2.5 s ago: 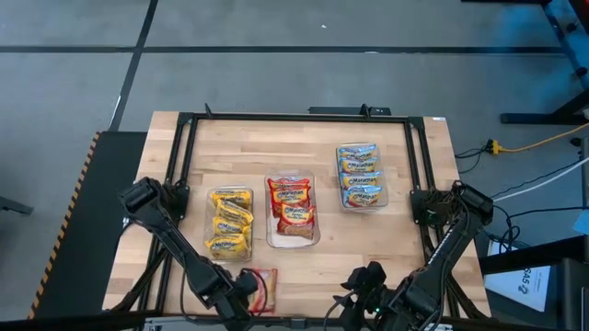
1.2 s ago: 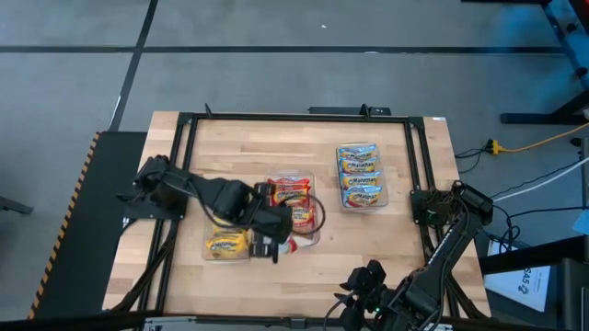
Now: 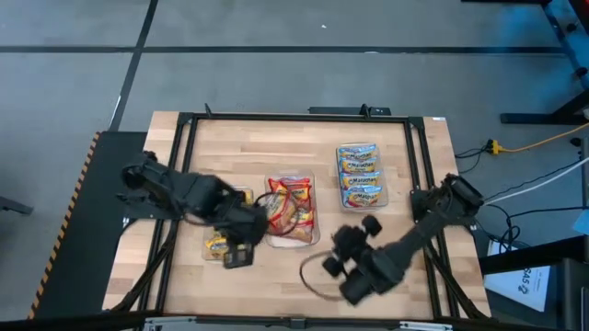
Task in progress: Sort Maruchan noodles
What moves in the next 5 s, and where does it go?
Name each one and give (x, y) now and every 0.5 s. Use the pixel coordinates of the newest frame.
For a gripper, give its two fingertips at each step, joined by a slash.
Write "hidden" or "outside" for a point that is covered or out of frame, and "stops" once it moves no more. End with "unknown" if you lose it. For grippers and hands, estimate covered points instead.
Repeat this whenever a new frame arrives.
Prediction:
red Maruchan noodle packet: (280, 211) (278, 210) (278, 210) (279, 212) (280, 214) (278, 213) (278, 213) (280, 216) (281, 219) (284, 222) (285, 226)
robot's left gripper: (249, 239)/(249, 240) (215, 214)/(215, 214) (223, 205)/(223, 205) (224, 204)/(224, 204) (224, 203)/(224, 203) (224, 203)/(224, 203) (224, 203)/(224, 203) (222, 202)/(222, 202) stops
robot's right gripper: (333, 238)/(339, 231) (312, 185)/(317, 179) (281, 178)/(283, 172) (281, 186)/(281, 181) (284, 196)/(284, 196) (281, 191)/(281, 189) (278, 197)/(278, 183) (279, 199)/(279, 198) (284, 202)/(284, 202) (301, 222)/(301, 222) (307, 231)/(307, 231)

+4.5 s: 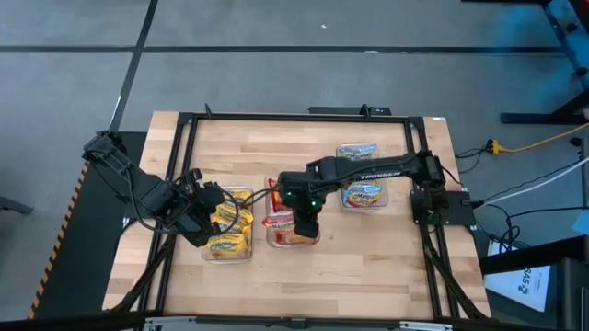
red Maruchan noodle packet: (284, 222) (285, 226) (287, 229) (290, 231) (292, 232) (292, 231) (296, 233) (300, 233) (301, 233) (303, 234) (307, 236)
clear container of red packets: (292, 209) (292, 209) (292, 209) (292, 209) (292, 209) (292, 209) (297, 210) (300, 211) (300, 211) (301, 211) (305, 214)
robot's right gripper: (301, 222)/(301, 222) (307, 231)/(307, 231) (308, 227)/(308, 227) (310, 228)/(310, 228) (311, 235)/(311, 235) (315, 231)/(315, 229) (322, 226)/(323, 220) (314, 226)/(316, 220) (300, 225)/(301, 219) (302, 237)/(303, 231) (305, 236)/(306, 231)

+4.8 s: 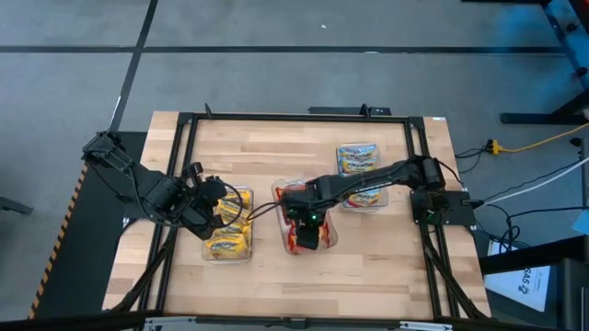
robot's left gripper: (220, 192)/(220, 192) (220, 192)/(220, 192) (216, 192)/(216, 192) (217, 193)/(217, 193) (218, 193)/(218, 193) (218, 193)/(218, 193) (218, 193)/(218, 193) (218, 193)/(218, 193) (247, 198)/(247, 198) (232, 198)/(232, 198) (233, 199)/(233, 199)
robot's right gripper: (306, 238)/(308, 233) (306, 236)/(308, 230) (335, 231)/(335, 224) (330, 235)/(329, 227) (355, 234)/(353, 228) (370, 218)/(367, 211) (371, 188)/(371, 181) stops

